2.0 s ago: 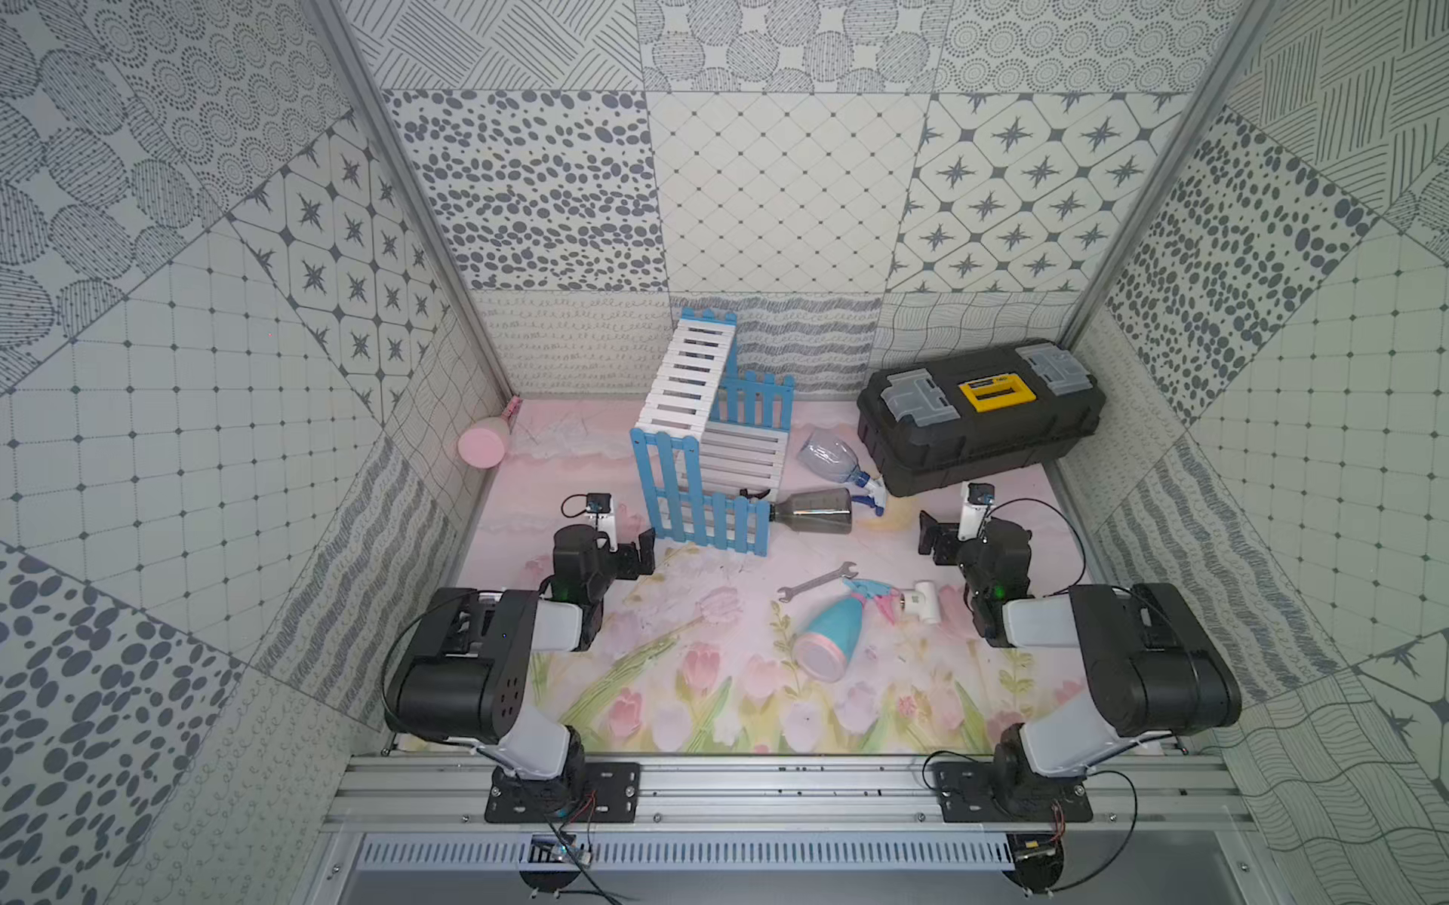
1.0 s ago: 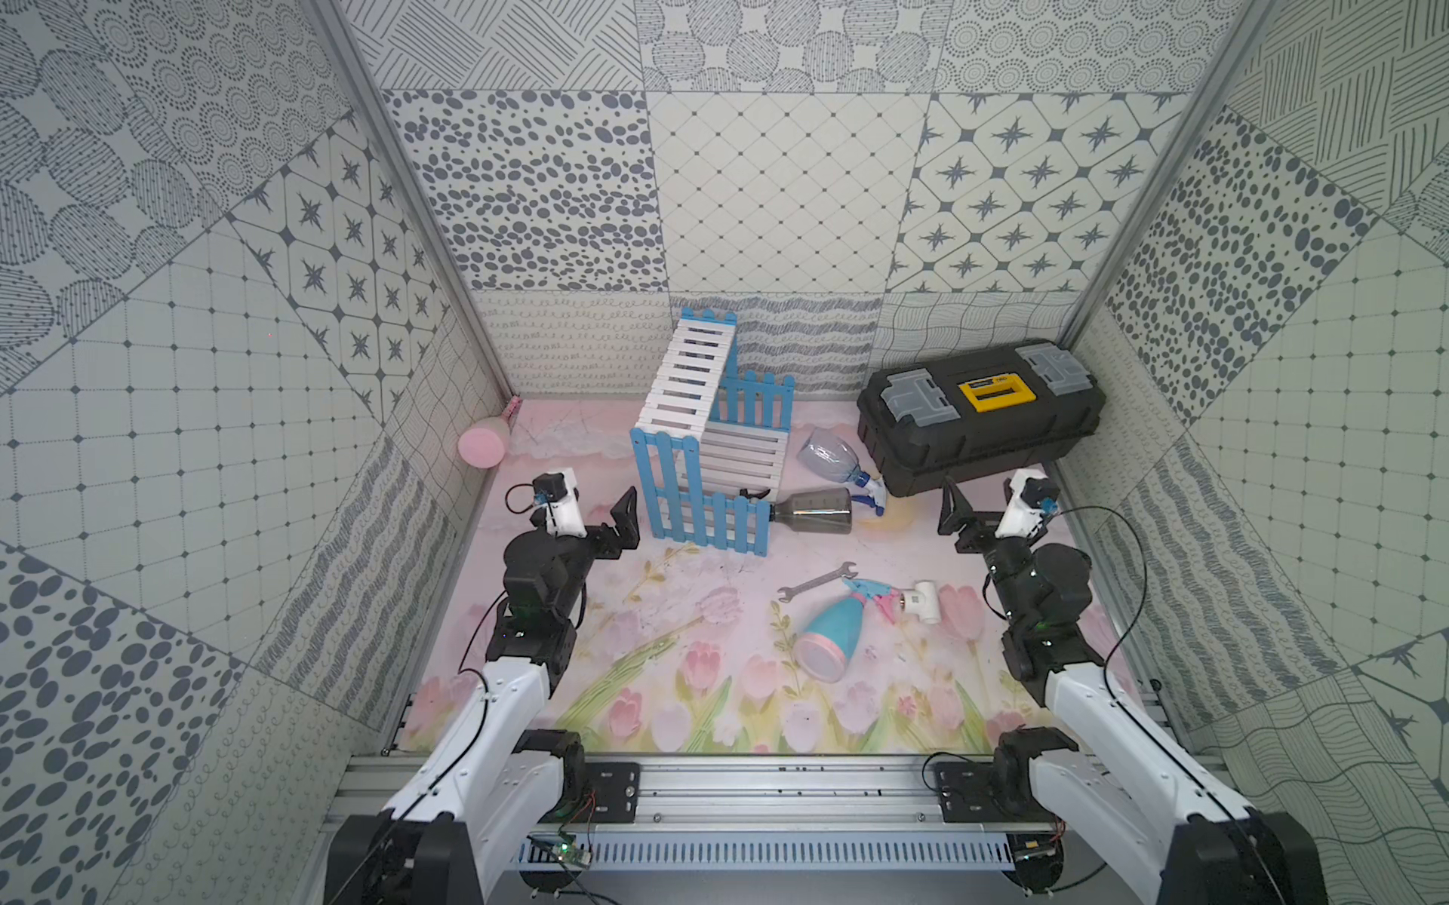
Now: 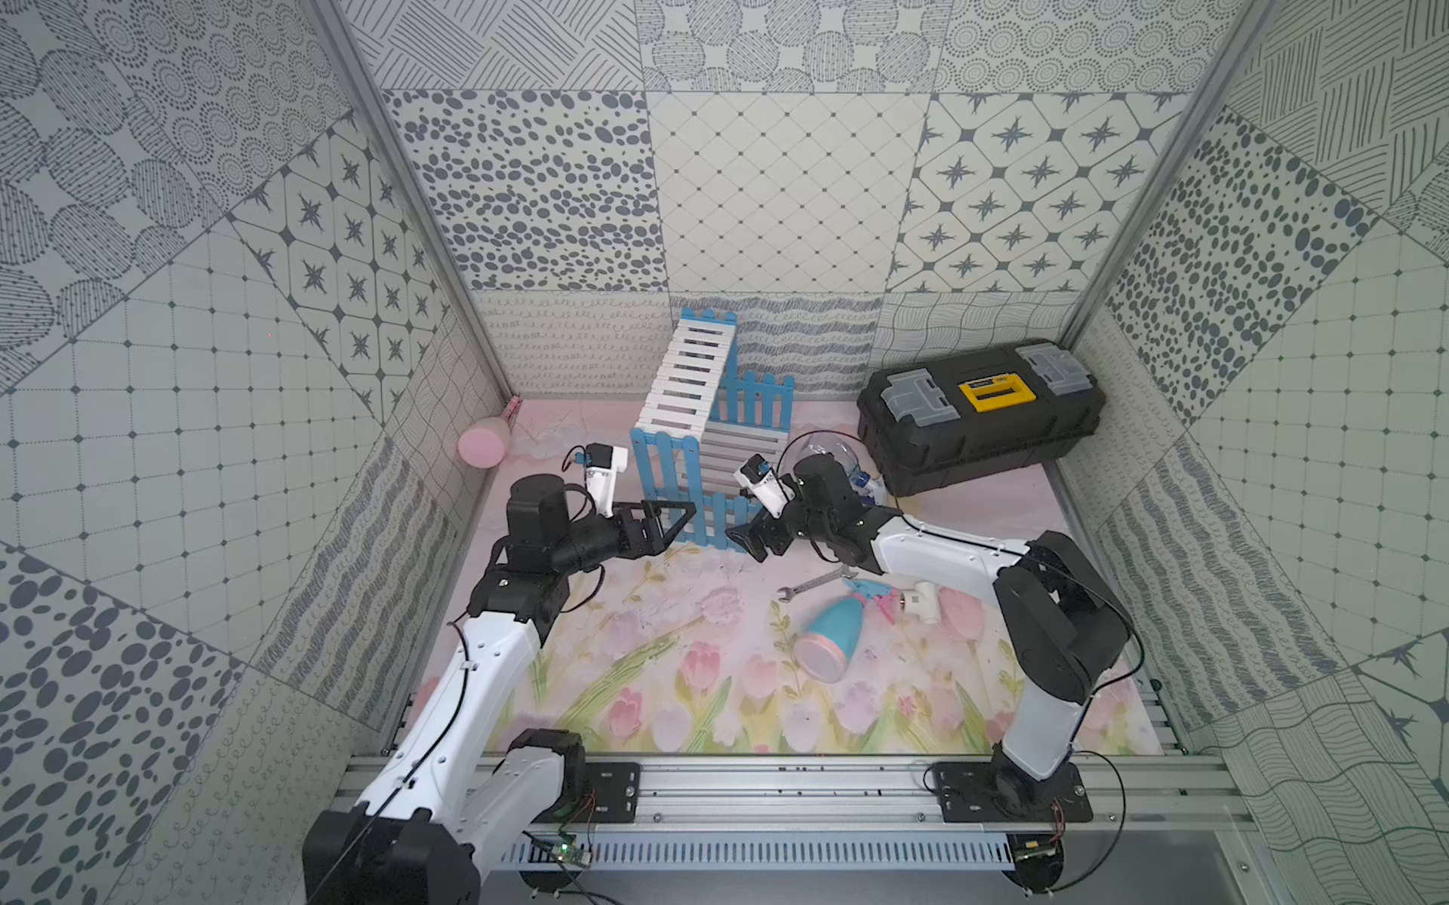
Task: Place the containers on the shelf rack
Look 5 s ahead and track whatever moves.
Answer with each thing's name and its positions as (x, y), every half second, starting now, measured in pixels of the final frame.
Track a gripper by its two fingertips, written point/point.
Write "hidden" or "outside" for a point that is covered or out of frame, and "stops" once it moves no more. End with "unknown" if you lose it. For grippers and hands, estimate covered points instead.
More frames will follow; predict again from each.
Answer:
clear spray bottle with blue nozzle: (835, 464) (842, 473) (872, 511) stops
robot's left gripper: (661, 508)/(694, 508) (667, 495)/(698, 489) (651, 479)/(682, 465) (651, 460)/(681, 443) (634, 442)/(669, 430) (624, 495)/(666, 496) (659, 551)/(697, 566) (654, 560)/(695, 572) stops
robot's right gripper: (727, 534)/(756, 496) (716, 527)/(722, 519) (674, 538)/(682, 533) (645, 506)/(653, 503) (612, 509)/(663, 483) (681, 543)/(723, 492) (761, 574)/(781, 523) (767, 567)/(769, 526) (758, 568)/(752, 532) (739, 556)/(736, 540) (743, 557)/(740, 545)

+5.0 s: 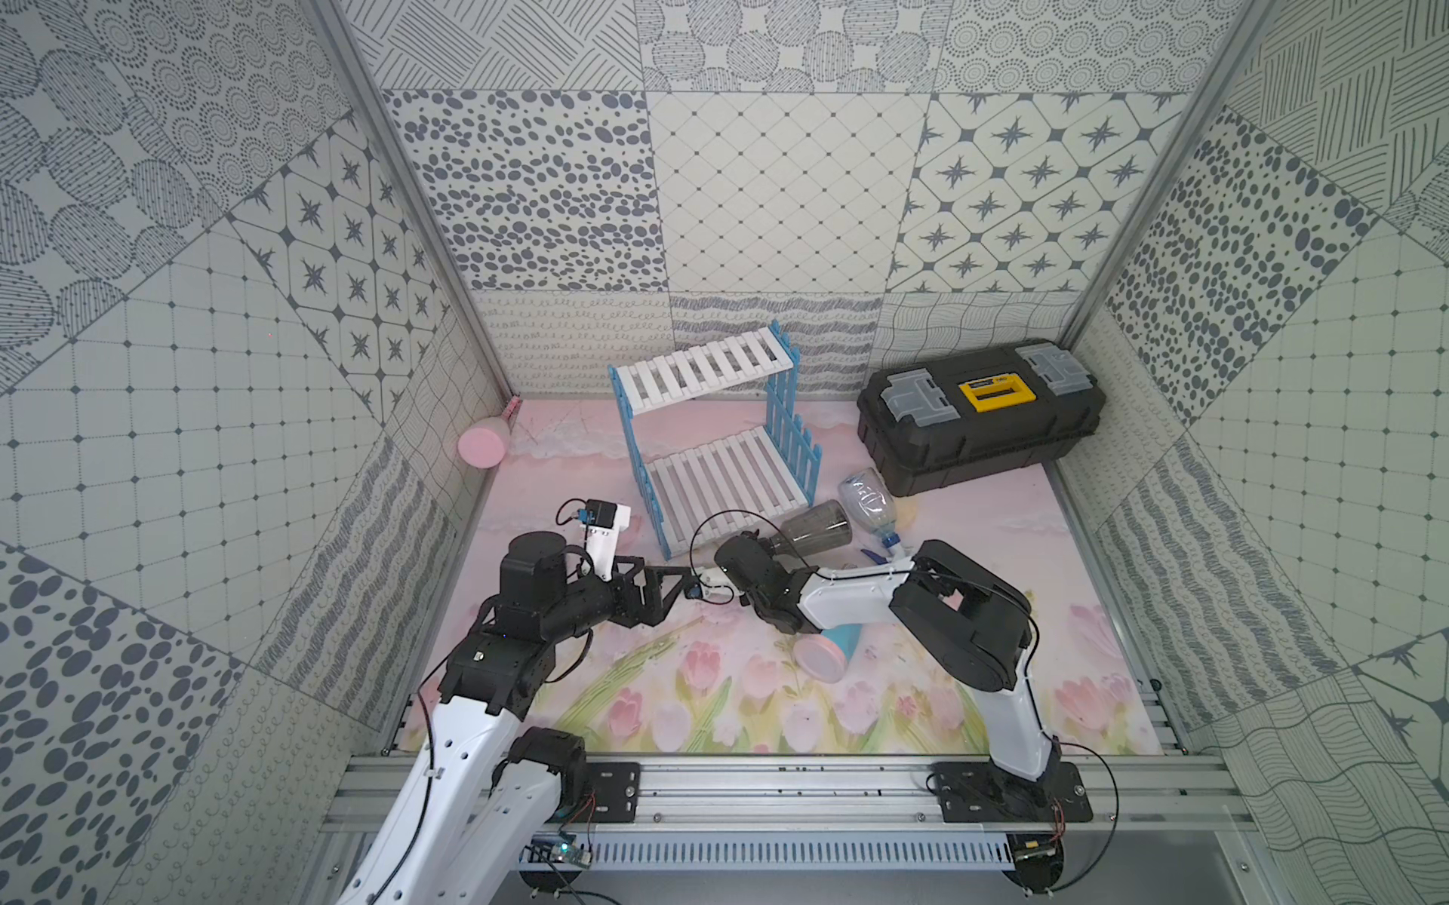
dark grey spray bottle: (804, 534) (801, 534) (813, 536) (815, 528) (806, 499) (774, 459) (770, 450) stops
robot's left gripper: (644, 562)/(689, 572) (635, 563)/(682, 573) (633, 564)/(681, 573) (642, 552)/(687, 560) (649, 540)/(691, 537) (652, 521)/(694, 523) (650, 514)/(695, 522) (649, 513)/(695, 523) (648, 514)/(694, 525) (646, 512)/(693, 524) (674, 521)/(719, 539)
robot's right gripper: (743, 557)/(740, 545) (733, 542)/(734, 530) (753, 525)/(762, 513) (798, 484)/(812, 476) (791, 440)/(804, 435) (766, 403)/(779, 399) (762, 399)/(774, 396) (758, 382)/(769, 379) (756, 381)/(764, 379) (748, 401)/(778, 391) (784, 409)/(836, 393)

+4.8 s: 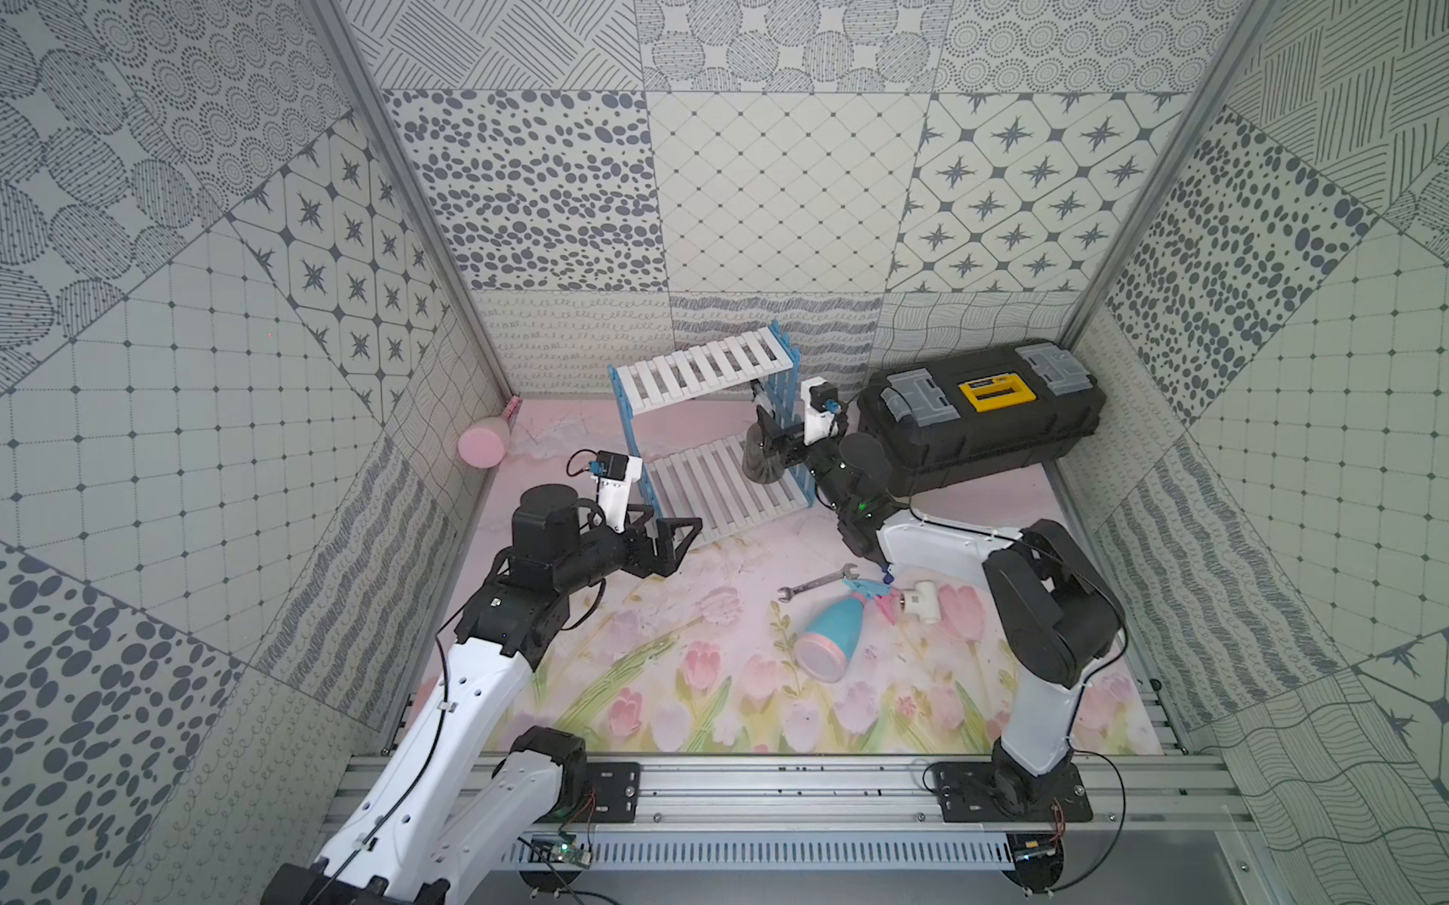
teal and pink spray bottle: (838, 629) (838, 629) (838, 629) hidden hidden hidden (816, 610) (800, 578) (786, 545) (779, 561) (775, 579)
robot's left gripper: (654, 510)/(700, 523) (736, 577)/(780, 605) (812, 621)/(864, 651) (814, 616)/(870, 644) (801, 627)/(854, 659) (803, 641)/(846, 670) (772, 632)/(816, 662) (755, 572)/(793, 591) (785, 572)/(791, 586) (785, 607)/(770, 624) (778, 628)/(757, 640)
robot's right gripper: (760, 406)/(810, 390) (843, 452)/(898, 436) (882, 561)/(936, 553) (884, 577)/(939, 570) (889, 574)/(945, 569) (891, 580)/(947, 576) (890, 567)/(943, 563) (890, 509)/(914, 512) (877, 490)/(881, 458) (837, 506)/(836, 469) (831, 534)/(825, 506)

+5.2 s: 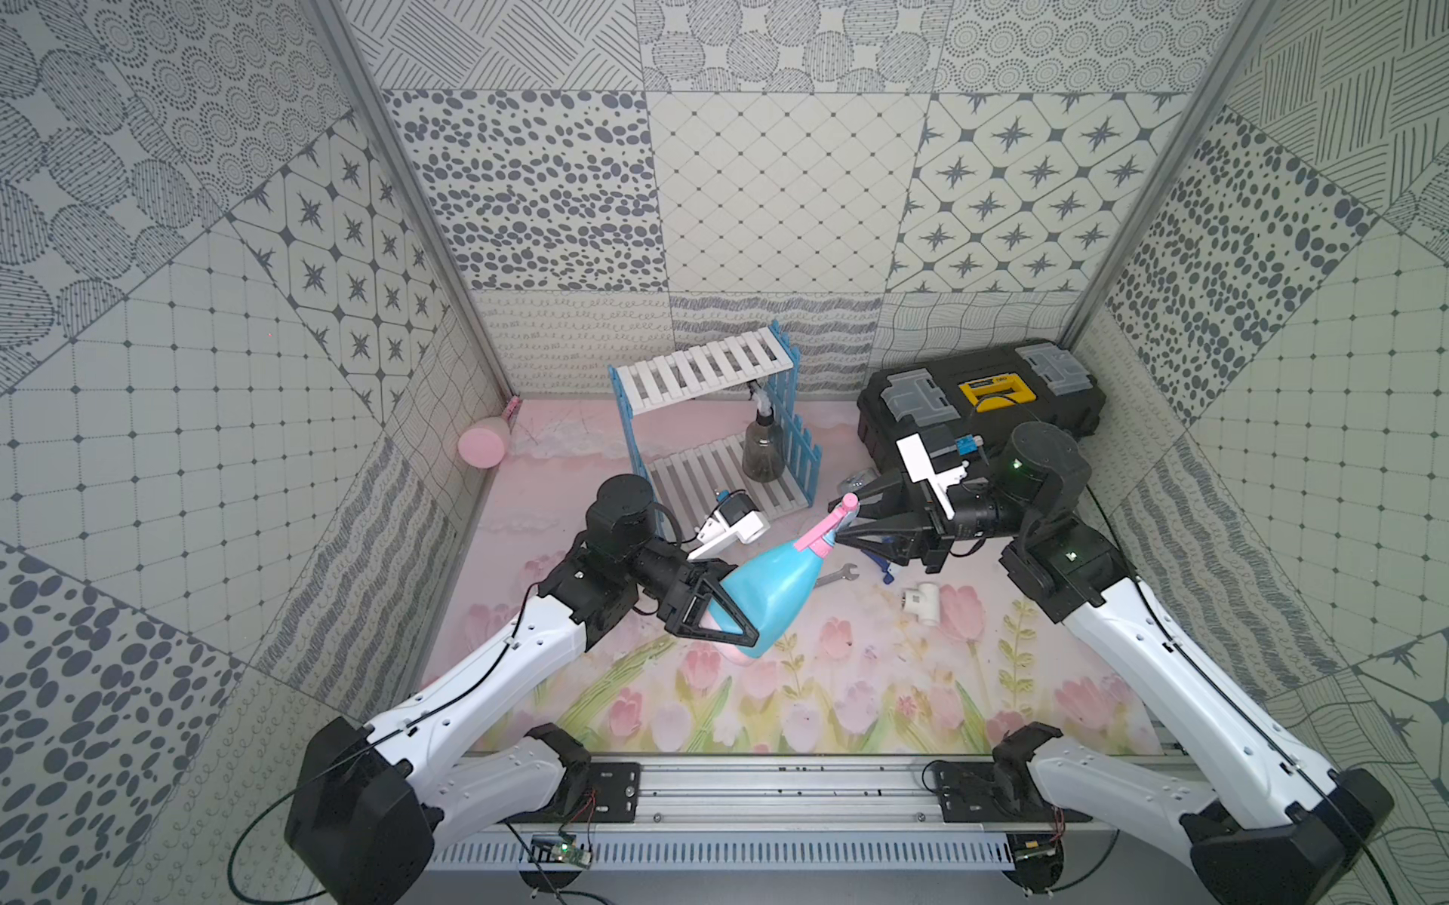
robot's left gripper: (778, 629)/(755, 641) (778, 623)/(756, 636) (774, 621)/(752, 634) (757, 600)/(745, 623) (729, 590)/(741, 620) (703, 592)/(728, 632) (697, 579)/(729, 637) (751, 564)/(779, 626) (758, 560)/(785, 618) (762, 568)/(778, 603) (742, 573)/(764, 601)
robot's right gripper: (835, 539)/(828, 512) (836, 555)/(825, 520) (833, 553)/(827, 535) (823, 554)/(820, 540) (815, 555)/(816, 546) (828, 544)/(831, 537) (819, 541)/(825, 538) (805, 543)/(812, 541) (799, 545)/(806, 543) (793, 544)/(809, 539) (803, 529)/(841, 510)

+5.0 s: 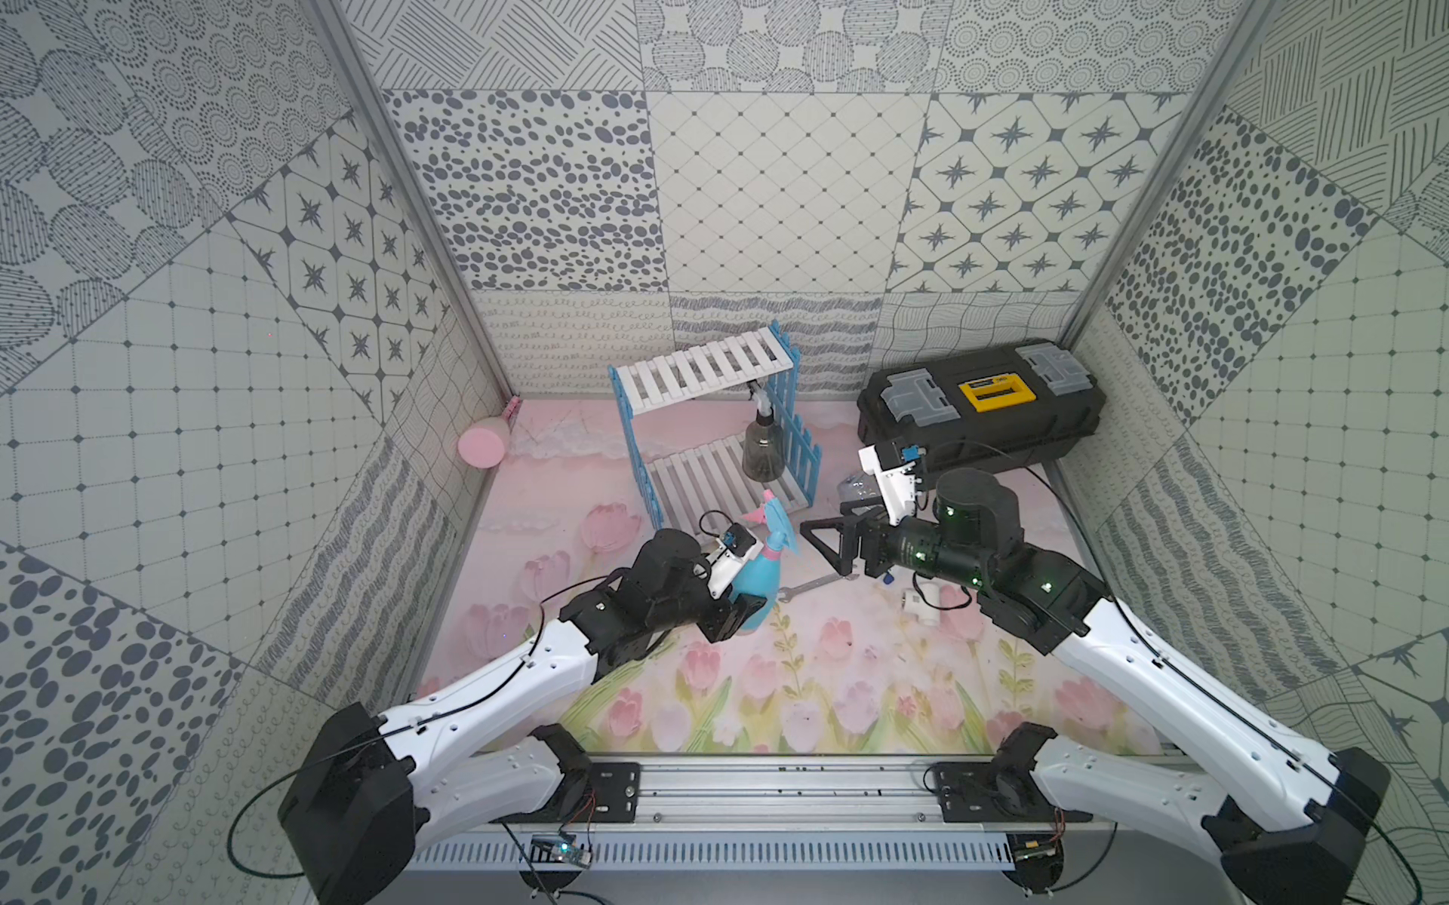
teal and pink spray bottle: (758, 568) (763, 566) (768, 566) (754, 544) (709, 501) (675, 471) (672, 473) (666, 464) stops
robot's left gripper: (742, 574)/(764, 601) (751, 573)/(774, 594) (757, 575)/(778, 592) (734, 554)/(773, 585) (659, 548)/(704, 571) (642, 558)/(690, 581) stops
robot's right gripper: (800, 529)/(838, 510) (773, 512)/(809, 501) (769, 508)/(776, 505) (758, 496)/(766, 491) (707, 470)/(716, 465) (672, 435)/(681, 431) (667, 445)/(676, 441) (657, 433)/(665, 430) (656, 432)/(668, 427) (648, 444)/(686, 427) (684, 448)/(738, 421)

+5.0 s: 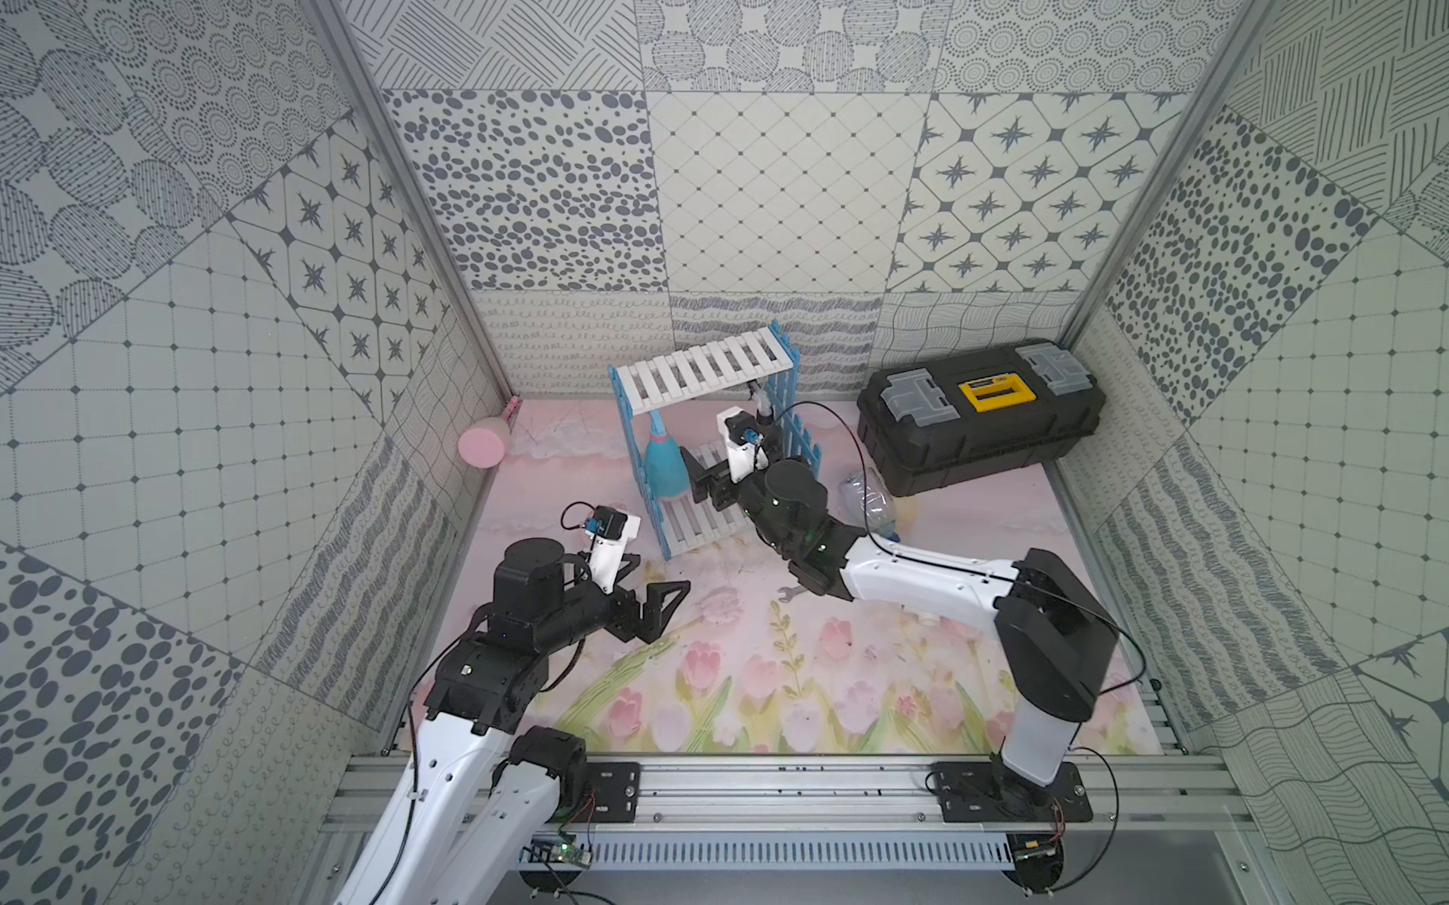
clear spray bottle with blue nozzle: (869, 511) (869, 511) (869, 511) (871, 511) (877, 509) (885, 518) (864, 542) (835, 563) (828, 569) (813, 584) (747, 595)
robot's left gripper: (640, 559)/(688, 585) (661, 565)/(703, 593) (694, 575)/(731, 603) (701, 573)/(738, 602) (703, 570)/(739, 598) (709, 558)/(743, 597) (809, 599)/(809, 670) (872, 639)/(845, 685) (874, 637)/(864, 648) (871, 618)/(866, 627) (797, 537)/(802, 546)
robot's right gripper: (683, 448)/(738, 421) (837, 446)/(892, 429) (845, 495)/(891, 475) (847, 501)/(889, 479) (844, 502)/(884, 478) (852, 511)/(883, 492) (818, 531)/(849, 516) (793, 564)/(823, 549) (792, 567)/(820, 553) (798, 550)/(838, 531) (841, 524)/(868, 500)

